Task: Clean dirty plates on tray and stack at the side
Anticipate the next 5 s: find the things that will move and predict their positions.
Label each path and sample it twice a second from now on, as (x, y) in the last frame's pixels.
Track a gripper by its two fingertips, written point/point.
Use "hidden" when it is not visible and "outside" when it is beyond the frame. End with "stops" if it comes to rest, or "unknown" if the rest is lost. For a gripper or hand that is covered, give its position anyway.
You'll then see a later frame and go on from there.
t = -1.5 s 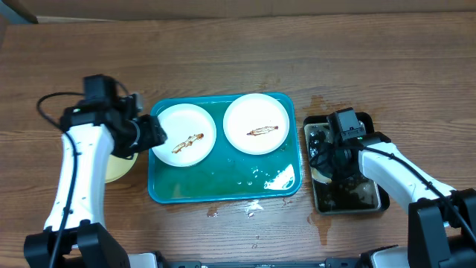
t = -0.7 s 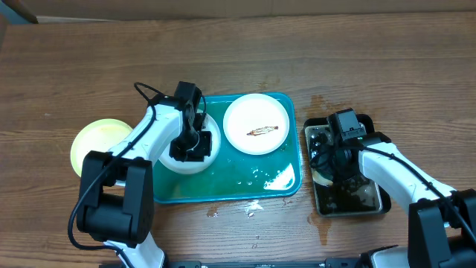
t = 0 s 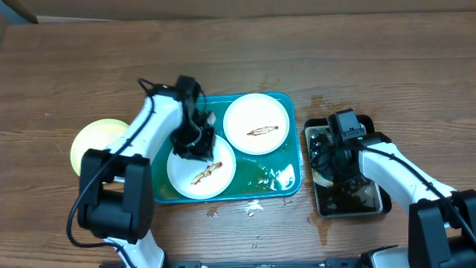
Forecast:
white plate: (202, 167) (203, 166) (204, 166) (206, 165) (208, 165) (210, 165) stops
yellow and green sponge: (324, 170) (324, 170) (324, 170) (323, 169) (323, 166) (322, 163) (277, 149) (217, 163) (210, 172) (202, 182) (207, 177)
robot's left gripper: (206, 158)/(210, 158) (164, 160)/(177, 158) (169, 174)/(175, 173) (174, 174)/(175, 173) (176, 174)/(176, 174) (180, 177)/(180, 177) stops
robot's right gripper: (330, 169)/(330, 169) (330, 168)/(330, 169) (330, 168)/(330, 169) (330, 169)/(330, 169) (330, 169)/(330, 169) (326, 161)/(326, 161) (277, 147)/(277, 147) (221, 163)/(221, 163) (199, 174)/(199, 174) (203, 180)/(203, 180) (214, 176)/(214, 176)

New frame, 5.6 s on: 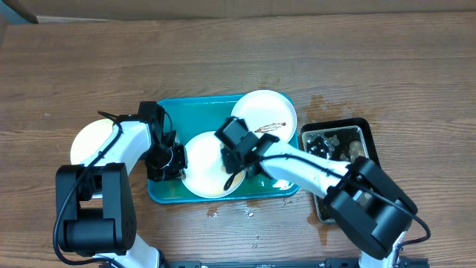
white plate: (213, 165) (215, 165) (216, 165) (200, 153) (184, 146) (178, 144) (176, 141) (173, 136) (170, 131) (169, 133) (168, 135)
yellow and green sponge: (232, 162) (239, 157) (253, 149) (305, 147) (326, 153) (318, 153) (311, 149) (310, 148) (309, 147) (311, 138) (313, 128)
black water tub: (346, 170) (346, 170) (346, 170) (346, 170) (346, 170) (344, 171) (342, 172) (341, 173) (339, 173) (338, 167) (337, 160)
robot's left gripper: (183, 178)/(183, 178) (185, 178)/(185, 178) (185, 178)/(185, 178) (166, 163)/(167, 163) (146, 153)/(146, 153) (147, 147)/(147, 147) (138, 140)/(139, 140) (142, 120)/(142, 120) (141, 120)/(141, 120) (139, 131)/(139, 131) (139, 133)/(139, 133)
robot's right gripper: (239, 156)/(239, 156) (248, 153)/(248, 153) (265, 143)/(265, 143) (327, 143)/(327, 143) (339, 152)/(339, 152) (317, 151)/(317, 151) (308, 148)/(308, 148) (307, 149)/(308, 149) (310, 147)/(310, 147) (309, 125)/(310, 125) (314, 123)/(314, 123)

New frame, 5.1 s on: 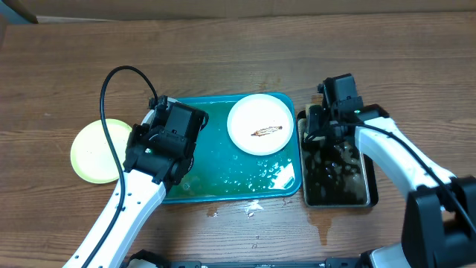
white plate: (168, 136) (168, 136) (168, 136) (168, 136) (168, 136) (166, 131) (145, 134) (103, 133) (103, 142) (103, 150) (102, 150)
yellow and green sponge: (314, 127) (326, 167) (319, 156) (316, 141) (316, 142) (322, 142) (323, 145) stops
black water tub: (337, 159) (337, 159) (337, 159) (334, 146) stops
robot's left gripper: (139, 133)/(139, 133) (142, 134)/(142, 134) (141, 136)/(141, 136) (141, 136)/(141, 136) (141, 136)/(141, 136) (135, 125)/(136, 125) (107, 150)/(107, 150) (76, 158)/(76, 158) (80, 170)/(81, 169) (80, 167)/(95, 143) (157, 120)/(187, 108)
robot's right gripper: (317, 123)/(317, 123) (328, 165)/(328, 165) (323, 154)/(323, 154) (317, 137)/(317, 137) (319, 142)/(319, 142) (326, 141)/(326, 141) (327, 144)/(327, 144) stops

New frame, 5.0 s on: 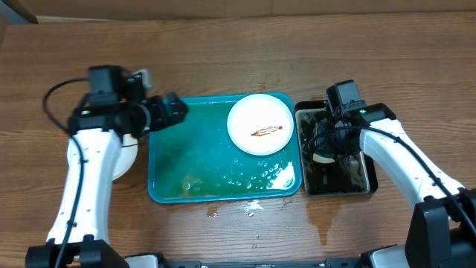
white plate: (260, 124) (260, 125) (259, 125) (258, 128) (257, 135) (256, 141) (253, 145) (254, 148) stops
yellow and green sponge: (324, 147) (324, 147) (324, 147) (324, 148) (324, 148) (324, 148) (310, 146) (263, 150) (246, 156) (244, 159) (255, 159)
robot's left gripper: (157, 120)/(187, 108) (210, 119)/(237, 116) (218, 136)/(230, 134) (215, 135)/(229, 134) (222, 137)/(233, 136) (224, 144)/(226, 143) (221, 150)/(221, 150) (224, 155)/(224, 155) (224, 156)/(224, 156) (224, 156)/(224, 156) (222, 160)/(222, 160)
robot's right gripper: (327, 145)/(327, 145) (326, 145)/(328, 145) (326, 145)/(328, 145) (326, 145)/(328, 145) (326, 145)/(328, 146) (327, 146)/(328, 146) (316, 146)/(316, 146) (259, 149)/(259, 149) (244, 158)/(244, 158) (244, 161)/(244, 161) (259, 159)/(259, 159)

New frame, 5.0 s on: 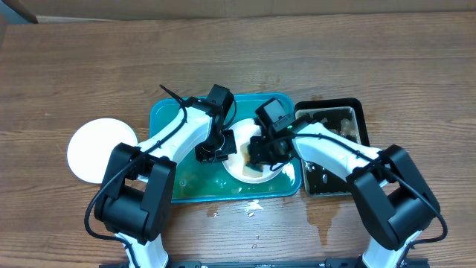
white plate: (254, 150) (254, 150) (256, 150) (251, 153) (221, 140) (191, 126) (203, 115) (205, 113) (186, 119) (163, 127) (138, 136)
yellow and green sponge: (255, 159) (276, 145) (283, 141) (309, 128) (321, 137) (333, 146) (331, 149) (330, 150) (326, 146) (321, 142) (321, 143)
teal tray: (225, 147) (225, 147) (225, 147) (222, 149) (218, 149) (214, 148) stops
robot's left gripper: (222, 160)/(222, 160) (222, 160)/(222, 160) (223, 160)/(223, 160) (218, 162)/(218, 162) (193, 141)/(193, 141) (158, 131)/(158, 131) (180, 110)/(180, 110) (181, 108)/(181, 108) (170, 116)/(171, 116) (129, 136)/(129, 136) (84, 156)/(85, 156)
robot's right gripper: (259, 159)/(259, 159) (279, 149)/(279, 149) (290, 140)/(290, 140) (319, 125)/(319, 125) (352, 138)/(352, 138) (341, 145)/(342, 145) (336, 149)/(337, 149) (336, 149)/(336, 149) (335, 148)/(335, 148) (324, 142)/(324, 142) (324, 145)/(324, 145)

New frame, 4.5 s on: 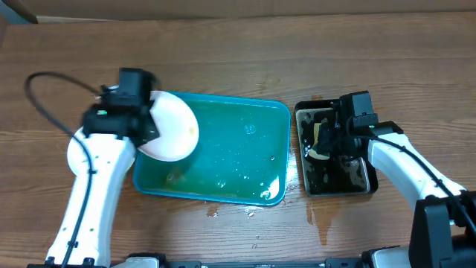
white plate: (163, 127) (138, 136) (113, 146) (103, 150) stops
robot's left gripper: (129, 136)/(129, 136) (84, 156)/(85, 156) (69, 177)/(82, 157) (122, 171)/(125, 168) (138, 191)/(138, 190) (130, 192)/(130, 192) (126, 194)/(126, 194) (134, 188)/(134, 188) (141, 187)/(141, 187) (149, 193)/(149, 192) (198, 177)/(199, 177)

